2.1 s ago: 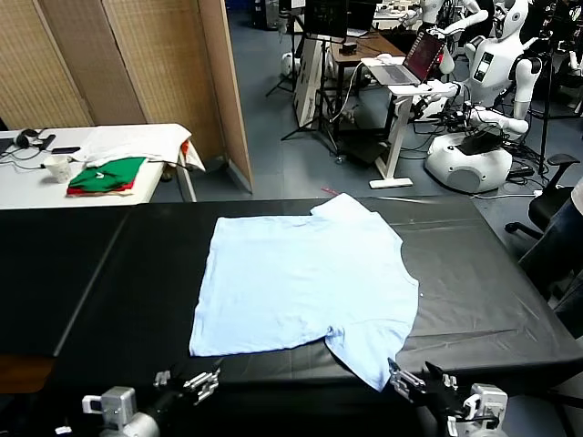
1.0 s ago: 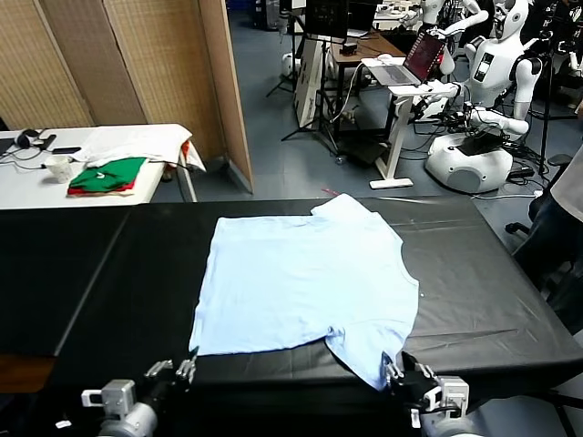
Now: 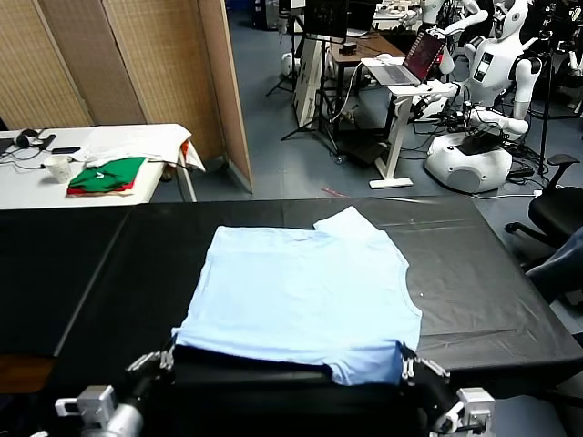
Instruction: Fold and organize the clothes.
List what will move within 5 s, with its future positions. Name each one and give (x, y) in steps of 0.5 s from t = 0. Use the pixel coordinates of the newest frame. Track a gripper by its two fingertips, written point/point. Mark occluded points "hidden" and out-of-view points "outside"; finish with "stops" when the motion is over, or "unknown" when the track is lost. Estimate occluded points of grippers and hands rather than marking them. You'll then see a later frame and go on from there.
light blue T-shirt: (305, 297) (305, 277) (303, 271) (302, 270) (302, 271) (302, 272) (296, 285) (287, 306) (284, 309) stops
left gripper: (172, 337)/(176, 335) (184, 295)/(188, 294) (183, 292)/(187, 291) (184, 291)/(195, 289) (168, 302)/(202, 301) (181, 312)/(194, 310) (174, 331)/(179, 329) (153, 357)/(158, 355) (128, 352)/(166, 347) (159, 294)/(196, 291) (177, 271)/(205, 271)
right gripper: (397, 342)/(402, 343) (389, 303)/(394, 304) (377, 280)/(382, 281) (370, 282)/(380, 281) (374, 306)/(404, 299) (392, 317)/(404, 316) (400, 333)/(405, 334) (402, 352)/(406, 352) (385, 337)/(417, 328) (369, 283)/(402, 275) (356, 261)/(380, 256)

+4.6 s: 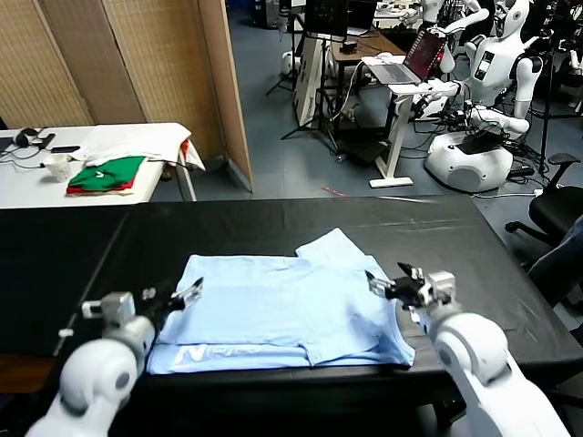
light blue T-shirt: (283, 310) (283, 310) (283, 310) (283, 310) (283, 310) (284, 308) (283, 316) (281, 326) (281, 331) stops
left gripper: (168, 280)/(203, 278) (179, 269)/(206, 270) (190, 258)/(208, 262) (194, 259)/(201, 261) (194, 259)/(198, 261) (183, 261)/(187, 263) (176, 282)/(179, 285) (170, 309)/(174, 312) (171, 316)/(175, 318) (177, 310)/(181, 311) (183, 304)/(187, 304)
right gripper: (365, 270)/(397, 263) (354, 259)/(376, 255) (343, 248)/(354, 247) (343, 247)/(348, 246) (347, 245)/(351, 244) (363, 238)/(367, 238) (372, 266)/(377, 266) (380, 302)/(385, 302) (381, 311)/(388, 311) (376, 303)/(388, 302) (371, 295)/(387, 293)

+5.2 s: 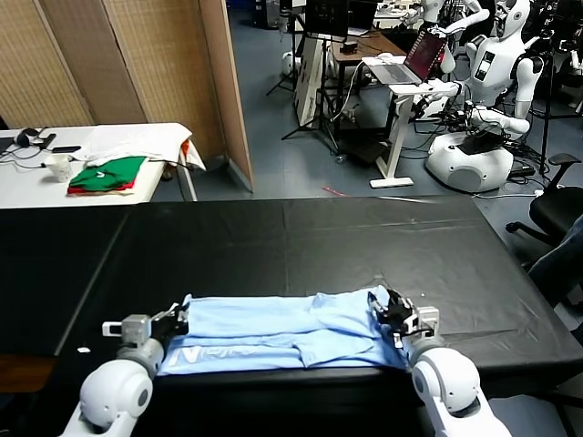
light blue T-shirt: (282, 331) (282, 330) (281, 330) (281, 330) (281, 330) (283, 330) (248, 326) (250, 325) (266, 324) (280, 325) (284, 325)
left gripper: (185, 301)/(189, 301) (176, 298)/(187, 298) (153, 298)/(190, 295) (141, 318)/(180, 311) (155, 330)/(183, 318) (172, 328)/(181, 323) (138, 317)/(142, 315) (167, 314)/(173, 311) (233, 309)/(239, 305) (298, 302)/(304, 298) (314, 301)/(324, 298)
right gripper: (369, 292)/(387, 290) (381, 288)/(391, 288) (376, 284)/(406, 281) (378, 287)/(411, 284) (377, 286)/(410, 282) (376, 285)/(410, 281) (377, 285)/(411, 282) (384, 292)/(419, 289) (390, 303)/(427, 300) (392, 312)/(430, 310) (388, 314)/(425, 312)

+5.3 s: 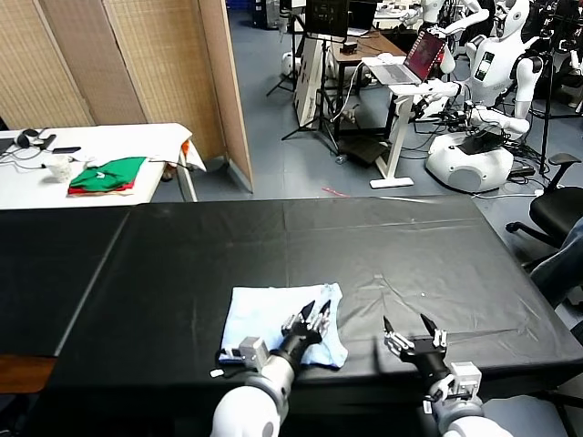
light blue T-shirt: (283, 325) (283, 325) (283, 325) (283, 325) (283, 325) (285, 325) (294, 326) (300, 329) stops
left gripper: (314, 300)/(331, 300) (250, 283)/(291, 279) (213, 293)/(253, 289) (191, 300)/(231, 298) (192, 304)/(232, 305) (193, 308)/(233, 311) (195, 309)/(235, 310) (194, 308)/(233, 309) (193, 310)/(232, 310) (209, 318)/(246, 309) (224, 326)/(260, 309)
right gripper: (383, 316)/(421, 314) (341, 315)/(375, 306) (302, 321)/(330, 297) (280, 328)/(302, 297) (283, 334)/(302, 310) (290, 337)/(305, 321) (312, 333)/(322, 326) (332, 350)/(360, 318) (362, 359)/(398, 340) (368, 338)/(405, 326) (375, 318)/(412, 312)

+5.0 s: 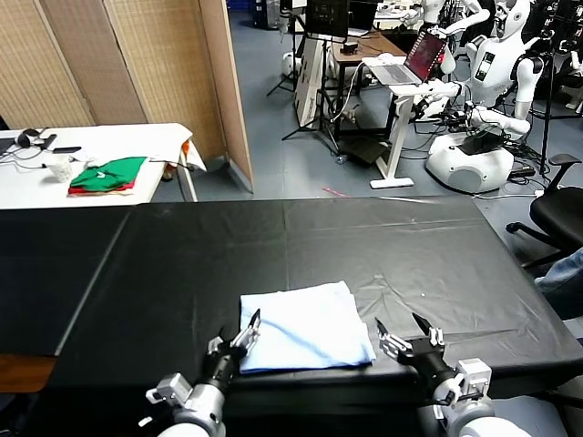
light blue T-shirt: (304, 330) (304, 330) (297, 328) (246, 320) (145, 307) (160, 307) (195, 310) (213, 315) (235, 317) (263, 315) (283, 314)
left gripper: (224, 326)/(260, 309) (235, 327)/(262, 315) (243, 321)/(249, 316) (191, 313)/(196, 310) (98, 285)/(104, 283) (158, 284)/(164, 281) (215, 285)/(227, 284) (208, 279)/(236, 283) (199, 275)/(236, 281) (187, 272)/(225, 277) (178, 274)/(217, 278)
right gripper: (375, 318)/(412, 312) (373, 318)/(410, 312) (372, 317)/(409, 313) (370, 320)/(407, 316) (358, 330)/(394, 325) (353, 332)/(390, 327) (336, 331)/(372, 325) (297, 328)/(329, 321) (285, 323)/(310, 318) (314, 317)/(326, 315) (340, 311)/(354, 310)

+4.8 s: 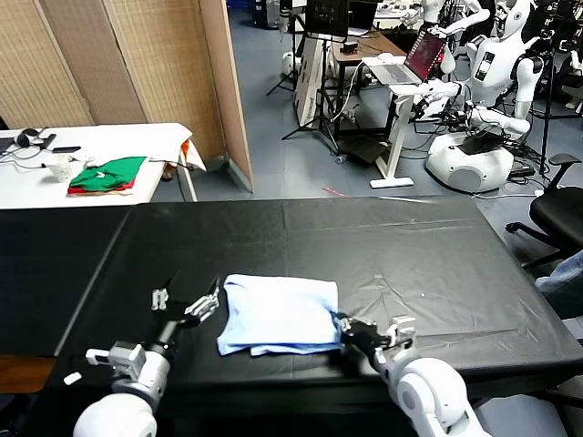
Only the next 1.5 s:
left gripper: (179, 270)/(219, 275) (176, 278)/(214, 283) (166, 300)/(206, 303) (152, 331)/(196, 332)
right gripper: (332, 313)/(336, 314) (352, 309)/(380, 303) (373, 323)/(413, 317) (394, 350)/(440, 349)

